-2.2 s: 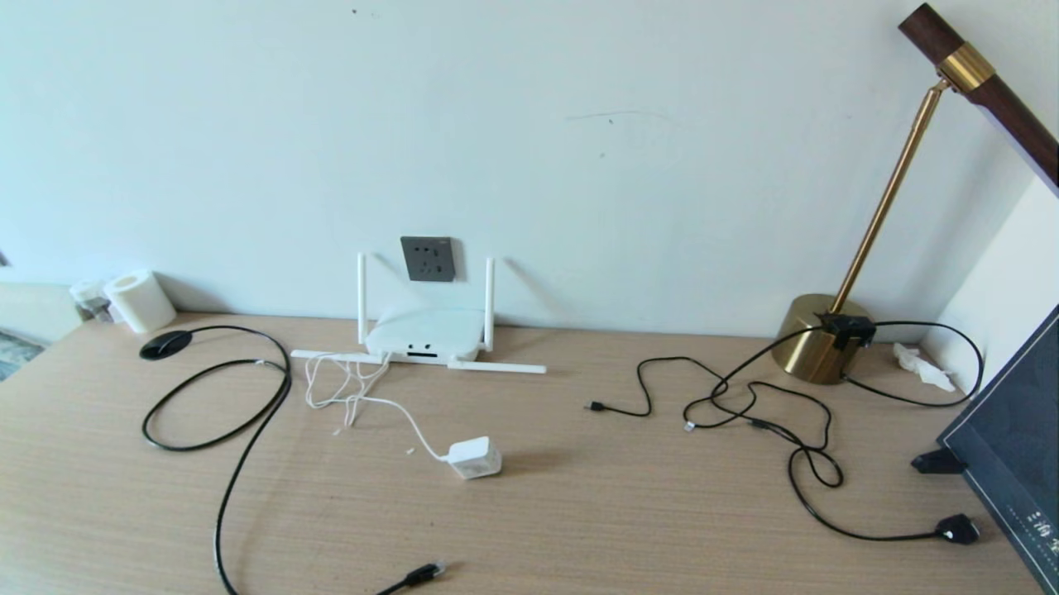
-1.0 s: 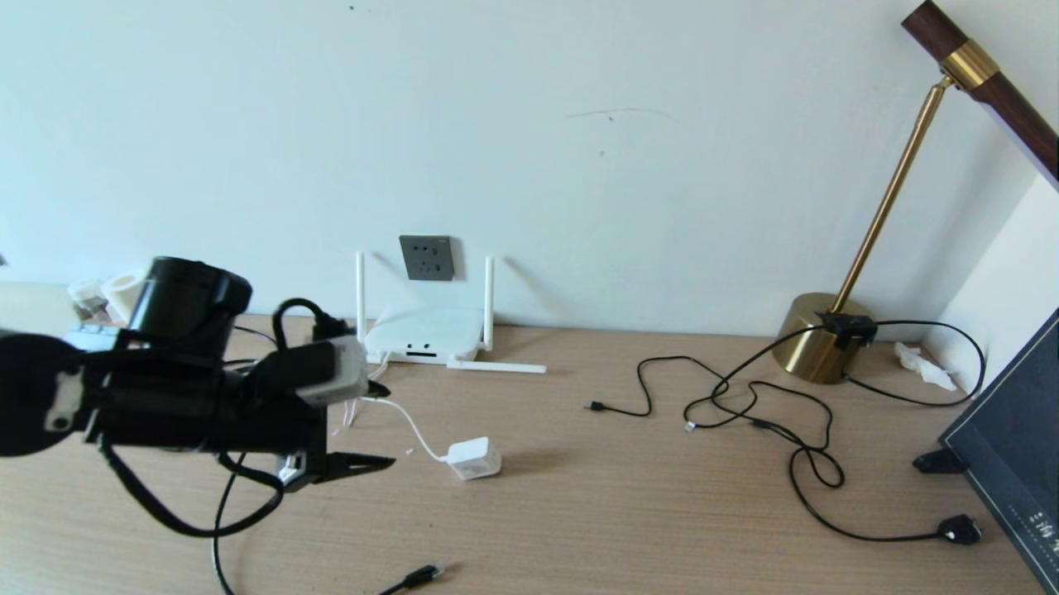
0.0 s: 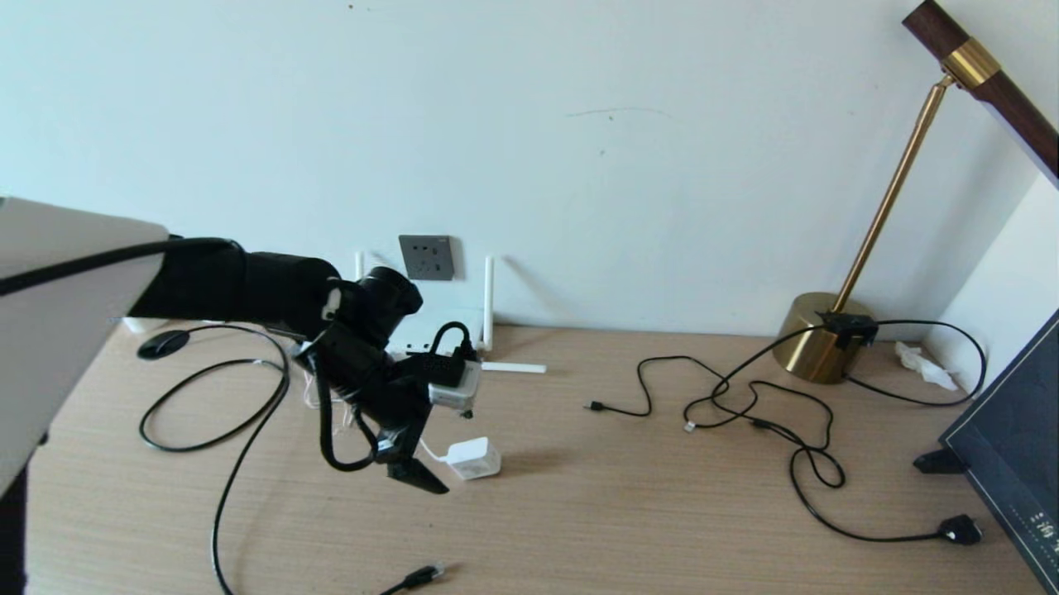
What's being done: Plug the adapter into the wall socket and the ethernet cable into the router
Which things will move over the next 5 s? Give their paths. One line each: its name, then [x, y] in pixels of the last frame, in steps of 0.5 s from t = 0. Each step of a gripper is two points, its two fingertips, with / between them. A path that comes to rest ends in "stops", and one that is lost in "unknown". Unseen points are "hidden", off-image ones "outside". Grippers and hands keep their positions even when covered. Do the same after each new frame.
white power adapter: [473, 458] [473, 458] [473, 458] [473, 458] [473, 458] [473, 458] [471, 459] [461, 448] [361, 393] [208, 356] [250, 332]
left gripper: [472, 415]/[448, 491] [477, 421]/[462, 493] [483, 422]/[470, 489] [489, 424]/[478, 491] [493, 425]/[484, 493] [492, 433]/[482, 485] [486, 438]/[480, 480] [470, 425]/[472, 464] [368, 372]/[380, 406] [218, 336]/[237, 361] [268, 311]/[283, 317]

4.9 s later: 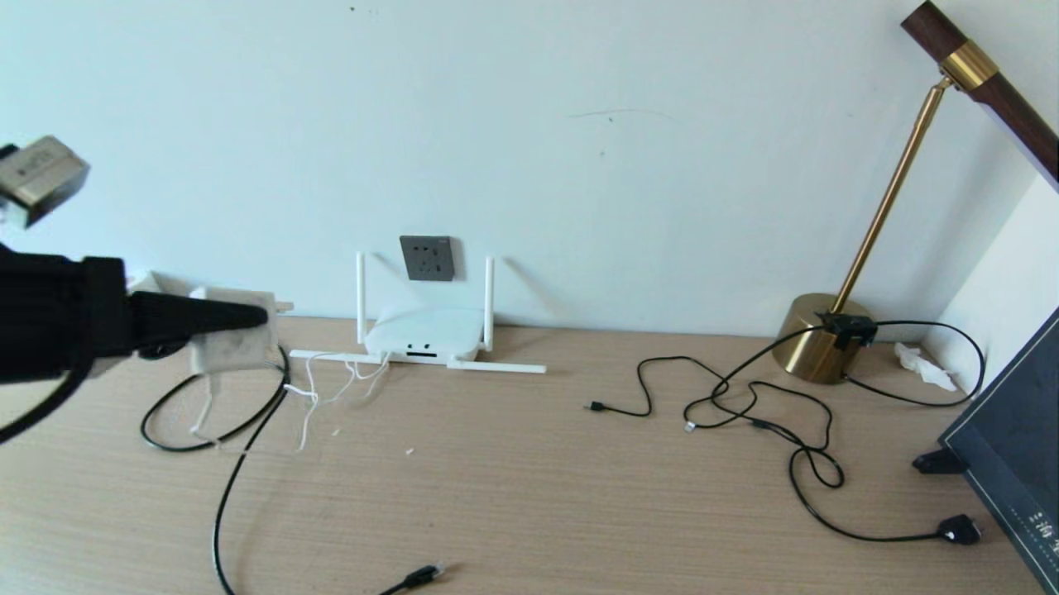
white power adapter: [233, 331] [332, 326] [375, 297] [400, 279] [408, 285] [409, 283] [411, 280] [411, 277] stops
left gripper: [253, 309]/[268, 316] [338, 314]/[354, 315] [370, 295]/[393, 291] [390, 279]/[418, 276] [396, 285]/[424, 282] [397, 283]/[425, 279] [398, 280]/[426, 277] [398, 277]/[426, 273] stops

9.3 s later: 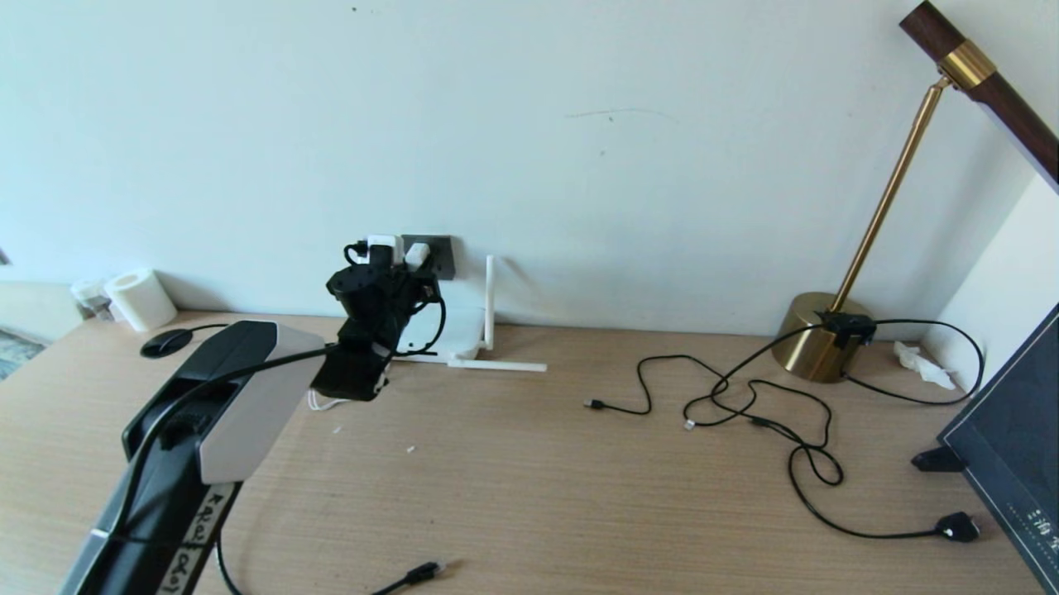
left gripper: [404, 263]/[432, 258] [404, 263]/[433, 258] [405, 264]/[433, 259] [405, 264]/[434, 259] [399, 264]/[440, 259] [391, 266]/[446, 261] [381, 274]/[439, 270] [354, 296]/[404, 291] [326, 318]/[368, 312] [314, 383]/[341, 382] [314, 476]/[318, 485]

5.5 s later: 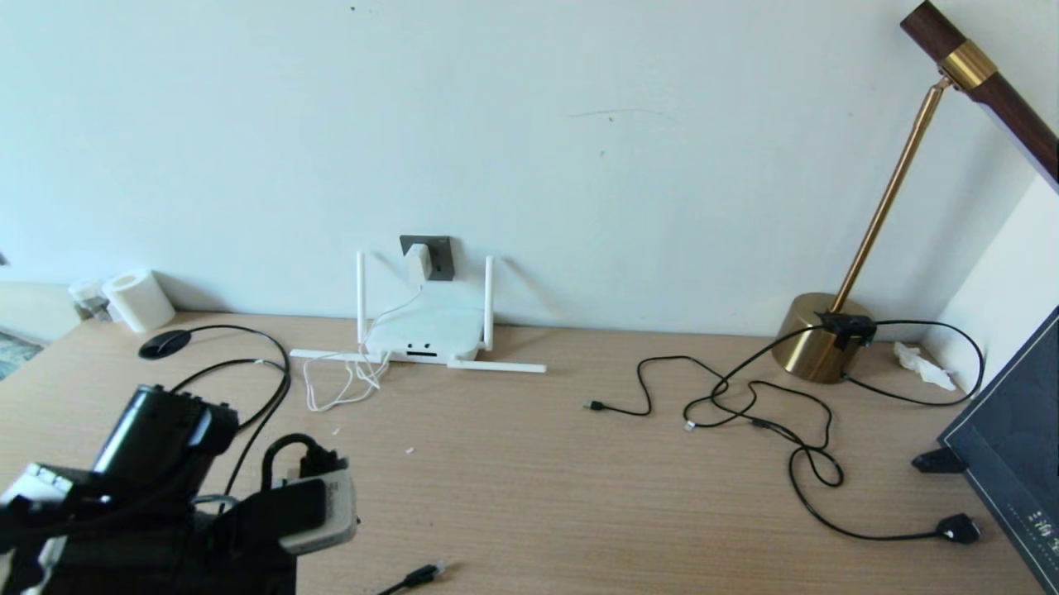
black ethernet cable: [252, 438] [252, 438] [252, 438] [252, 438] [252, 438] [252, 438] [252, 438] [253, 434] [274, 419] [309, 402] [351, 385]
left gripper: [314, 575]/[295, 593] [352, 557]/[331, 593] [383, 551]/[363, 593] [392, 548]/[372, 593] [396, 544]/[377, 593] [401, 540]/[383, 593] [403, 544]/[390, 593] [402, 562]/[395, 590] [437, 495]/[436, 507] [503, 411]/[505, 423] [582, 368]/[583, 381]

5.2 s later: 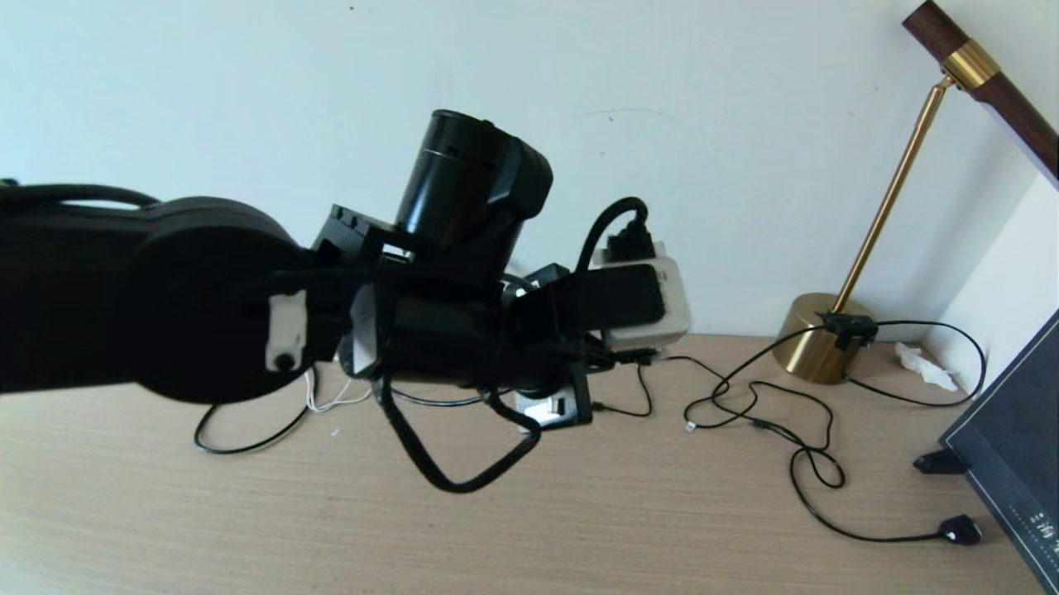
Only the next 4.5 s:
black ethernet cable: [367, 378] [387, 372] [411, 373] hidden hidden hidden hidden hidden hidden hidden
left gripper: [614, 350]/[614, 364] [671, 343]/[671, 359] [721, 352]/[721, 369] [775, 363]/[775, 380] [813, 339]/[813, 356] [827, 342]/[827, 359] [842, 344]/[842, 360] [841, 344]/[841, 363] [860, 307]/[870, 398] [758, 259]/[802, 425]
right gripper: outside [1029, 531]/[1029, 540] [928, 432]/[926, 444] [847, 344]/[843, 388] [840, 345]/[825, 400] [839, 332]/[823, 389] [846, 337]/[834, 377] [842, 346]/[837, 364] stops

